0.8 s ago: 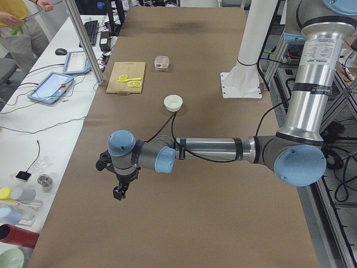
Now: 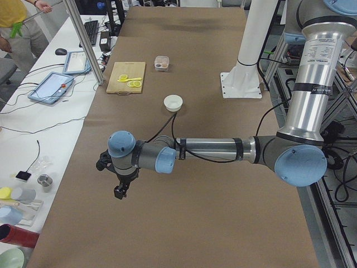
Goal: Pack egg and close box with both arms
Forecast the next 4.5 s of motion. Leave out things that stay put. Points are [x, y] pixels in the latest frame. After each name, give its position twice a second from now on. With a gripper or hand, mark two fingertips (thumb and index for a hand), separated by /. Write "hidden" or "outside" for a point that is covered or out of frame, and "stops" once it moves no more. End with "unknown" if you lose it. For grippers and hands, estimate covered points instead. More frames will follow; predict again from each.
human hand on the left: [11, 48]/[11, 52] [11, 49]/[12, 53] [12, 49]/[13, 54] [14, 46]/[16, 51] [17, 41]/[19, 46] [20, 35]/[22, 41] [23, 30]/[25, 36] stops
robot's left gripper: [124, 195]/[136, 178] [126, 198]/[137, 180] [129, 197]/[139, 178] [133, 191]/[141, 171] stops
robot's right gripper: [169, 5]/[169, 2] [174, 4]/outside [175, 0]/outside outside stops

